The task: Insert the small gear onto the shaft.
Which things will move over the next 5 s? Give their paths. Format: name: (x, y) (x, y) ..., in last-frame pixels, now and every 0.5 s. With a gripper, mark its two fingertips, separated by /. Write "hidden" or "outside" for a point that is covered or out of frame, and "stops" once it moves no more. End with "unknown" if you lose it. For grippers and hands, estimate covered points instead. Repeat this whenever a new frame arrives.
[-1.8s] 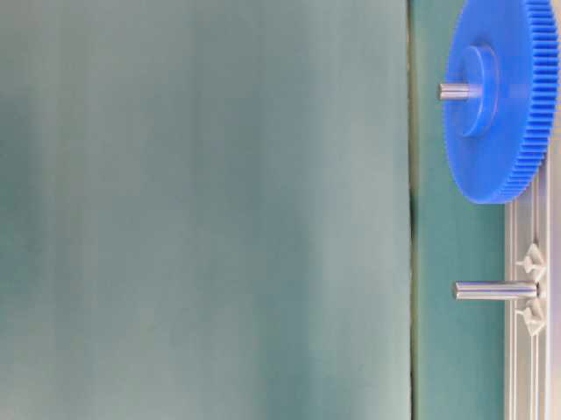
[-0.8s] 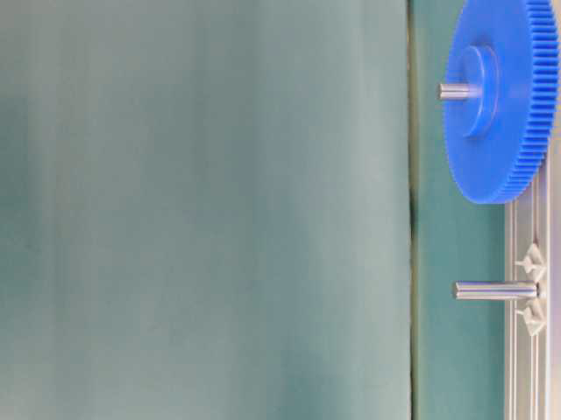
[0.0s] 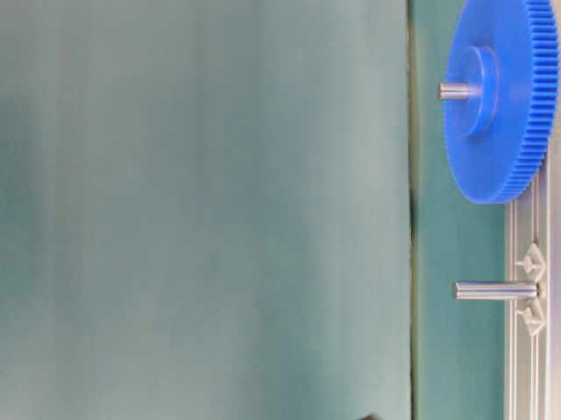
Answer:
black robot gripper: outside (434, 383)/(430, 379) (498, 346)/(494, 342) (550, 322)/(545, 318) outside outside outside outside outside outside outside

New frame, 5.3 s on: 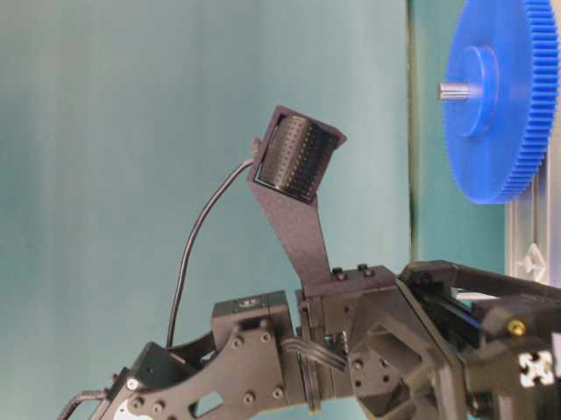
small blue gear: hidden hidden hidden hidden hidden hidden hidden hidden (550, 296) (500, 288) (441, 279)
black robot gripper: outside outside outside outside outside outside outside outside (559, 308)/(545, 298) (502, 296)/(488, 288) (433, 282)/(419, 277)

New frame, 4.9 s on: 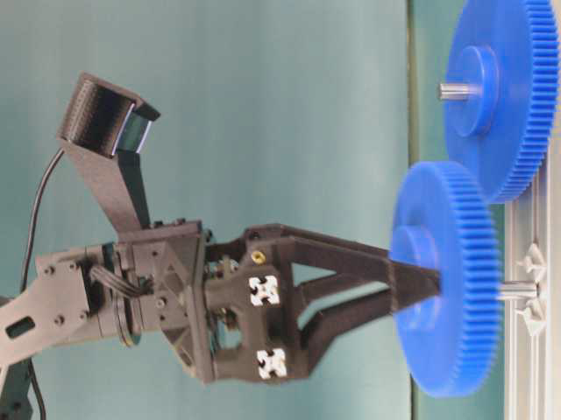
small blue gear: (446, 279) (426, 278) (405, 276) (414, 283) (442, 294) (454, 297) (457, 294) (463, 293) (477, 292) (500, 292) (515, 292)
black robot gripper: (438, 283)/(424, 277) (419, 280)/(406, 276) (399, 278)/(387, 274) (408, 284)/(396, 281) (438, 297)/(425, 293) (450, 300)/(437, 296) (453, 297)/(439, 293) (460, 296)/(446, 292) (462, 298)/(450, 295) (458, 307)/(450, 302) (441, 300)/(439, 298)

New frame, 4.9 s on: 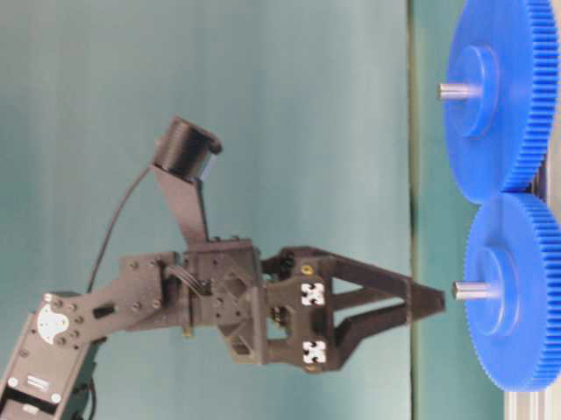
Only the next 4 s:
black robot gripper: (444, 302)/(441, 299) (431, 294)/(434, 293) (431, 296)/(434, 294) (427, 291)/(429, 289) (425, 289)/(427, 286) (426, 287)/(426, 285) (428, 286)/(427, 284) (415, 286)/(414, 284) (394, 286)/(394, 283)

